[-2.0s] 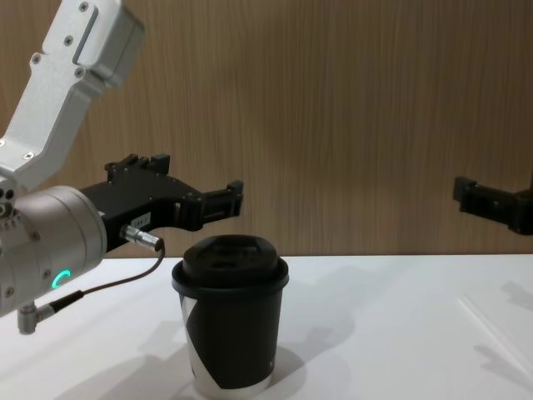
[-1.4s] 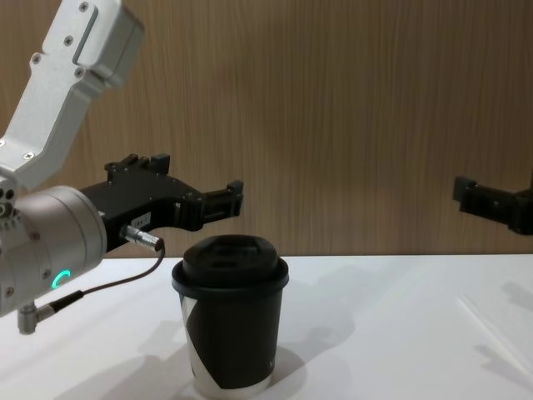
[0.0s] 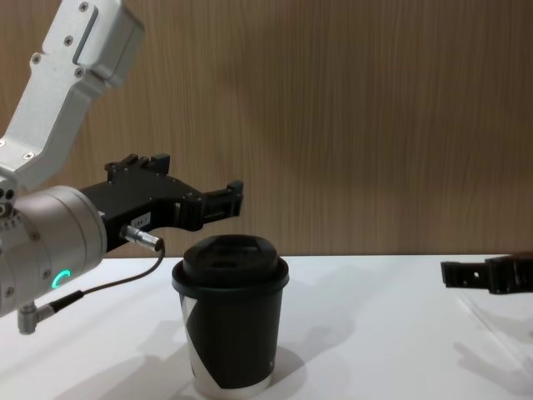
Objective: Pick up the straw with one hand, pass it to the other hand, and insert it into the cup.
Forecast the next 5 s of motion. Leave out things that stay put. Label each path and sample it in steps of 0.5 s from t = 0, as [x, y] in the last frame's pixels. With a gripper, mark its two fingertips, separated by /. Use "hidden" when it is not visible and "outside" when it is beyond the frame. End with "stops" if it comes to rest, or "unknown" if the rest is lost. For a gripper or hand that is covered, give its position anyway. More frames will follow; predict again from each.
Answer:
white straw: [501, 338] [501, 338] [501, 338] [501, 338] [501, 338] [501, 338] [501, 338] [488, 338] [491, 327] [496, 258] [482, 175]
right gripper: [447, 274]/[518, 264] [477, 292]/[531, 282] [494, 311]/[531, 300] [509, 333]/[531, 321] [519, 358]/[531, 344] [522, 372]/[531, 357] outside outside outside outside [521, 212]/[526, 211]

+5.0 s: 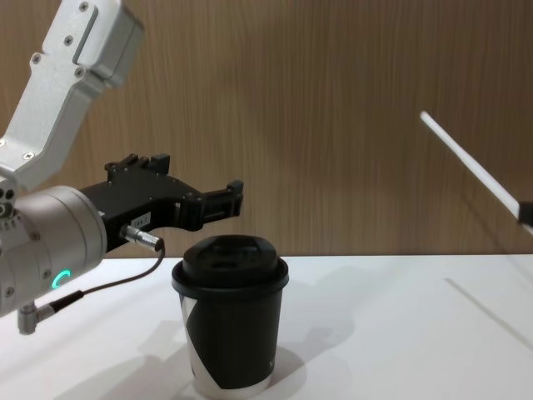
white straw: [482, 175] [421, 97] [341, 43] [309, 31] [276, 19] [266, 15] stops
left gripper: [163, 163]/[236, 197] [163, 163]/[236, 197] [163, 163]/[236, 197] [162, 163]/[236, 196] [162, 163]/[236, 195] [153, 143]/[227, 163] [132, 97]/[203, 96] [130, 55]/[188, 28] [101, 25]/[136, 7] outside outside
right gripper: [521, 212]/[526, 211] [450, 136]/[455, 135] [355, 68]/[360, 68] [314, 41]/[319, 42] [273, 14]/[278, 16] [261, 6]/[266, 7] stops

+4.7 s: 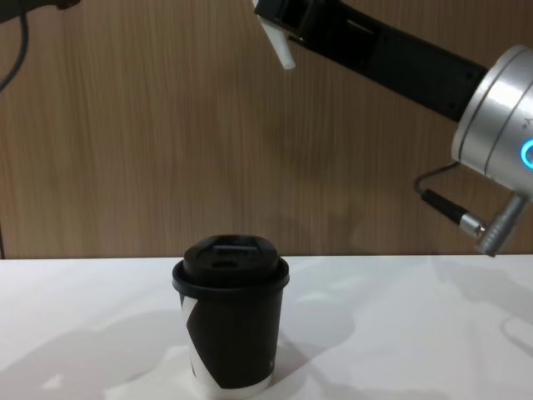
white straw: [264, 14] [264, 14] [264, 14] [264, 14] [264, 14] [264, 14] [259, 16] [252, 19] [244, 22] [241, 32] [236, 50]
right gripper: [259, 4]/[264, 6] [259, 4]/[264, 6] [259, 4]/[264, 6] [259, 4]/[264, 6] [259, 4]/[264, 6] [259, 4]/[264, 6] [251, 3]/[271, 10] [239, 2]/[284, 18] [227, 0]/[297, 25] [224, 2]/[304, 33] [242, 8]/[325, 57]

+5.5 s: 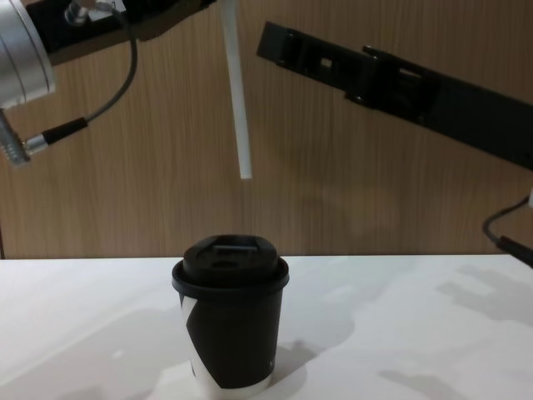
white straw: [234, 60] [227, 84] [220, 108] [221, 116] [222, 124] [224, 136] [227, 152] [225, 182] [218, 219] [212, 222] [210, 223]
left gripper: [236, 0]/[242, 0] [236, 18]/[242, 17] [235, 48]/[239, 46] [236, 62]/[240, 60] [237, 76]/[241, 74] [240, 94]/[244, 93] [244, 115]/[248, 114] [242, 123]/[254, 120] [235, 113]/[264, 108] [220, 92]/[250, 88] [214, 93]/[243, 89]
right gripper: [265, 40]/[351, 86] [270, 48]/[357, 92] [273, 52]/[361, 96] [274, 52]/[362, 97] [274, 53]/[362, 97] [274, 53]/[362, 97] [274, 53]/[362, 97] [274, 53]/[362, 97] [274, 53]/[363, 97] [273, 51]/[366, 95] [284, 69]/[373, 104]

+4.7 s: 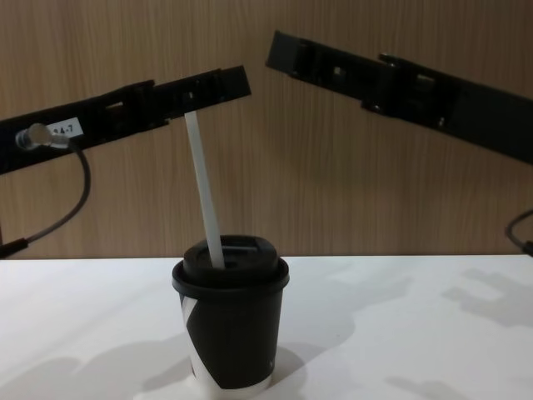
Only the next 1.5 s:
left gripper: [215, 83]/[244, 80] [214, 99]/[242, 96] [212, 114]/[240, 112] [212, 127]/[239, 124]
right gripper: [273, 50]/[367, 94] [292, 82]/[377, 111] [311, 114]/[386, 128] [326, 139]/[393, 142]

